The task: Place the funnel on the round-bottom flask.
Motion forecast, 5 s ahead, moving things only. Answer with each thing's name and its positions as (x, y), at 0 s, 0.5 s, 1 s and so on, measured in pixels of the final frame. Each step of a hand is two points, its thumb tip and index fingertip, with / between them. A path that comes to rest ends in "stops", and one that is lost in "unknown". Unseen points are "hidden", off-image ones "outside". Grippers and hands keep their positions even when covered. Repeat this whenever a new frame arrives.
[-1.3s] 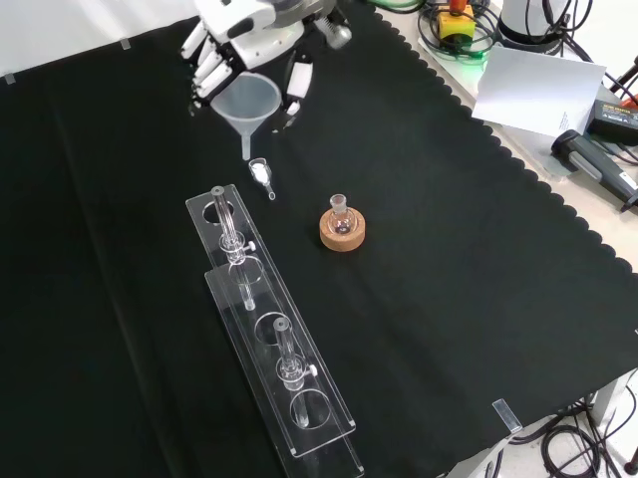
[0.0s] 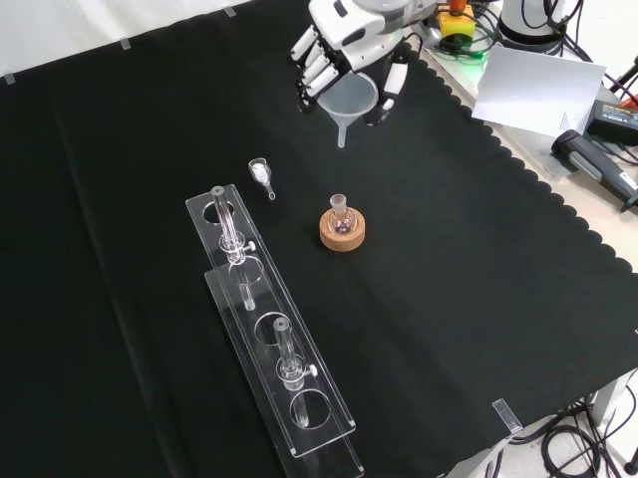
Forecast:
translucent plastic funnel: (347, 102) (349, 120) (351, 137) (345, 147) (341, 154) (338, 158) (336, 161) (340, 165) (340, 167) (340, 170) (341, 173)
white five-fingered robot hand: (372, 121)/(306, 108) (373, 139)/(309, 129) (375, 157)/(311, 149) (369, 165)/(305, 157) (365, 172)/(302, 164) (362, 176)/(299, 168) (360, 180)/(298, 171) (364, 183)/(301, 175) (364, 185)/(302, 177) (365, 188)/(303, 181) (366, 191)/(303, 184)

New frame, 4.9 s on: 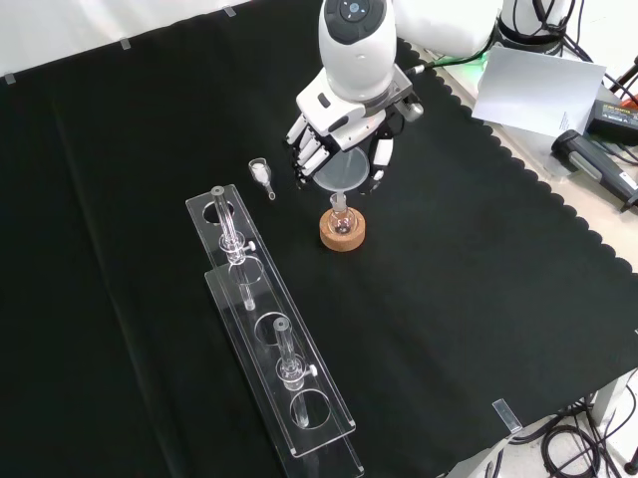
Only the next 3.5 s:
translucent plastic funnel: (341, 172) (342, 175) (343, 178) (344, 182) (345, 185) (340, 182) (349, 182) (350, 182)
white five-fingered robot hand: (366, 190)/(303, 183) (367, 193)/(304, 187) (368, 197)/(305, 191) (370, 200)/(306, 195) (371, 203)/(307, 198) (365, 198)/(298, 194) (376, 206)/(301, 204) (379, 207)/(295, 203)

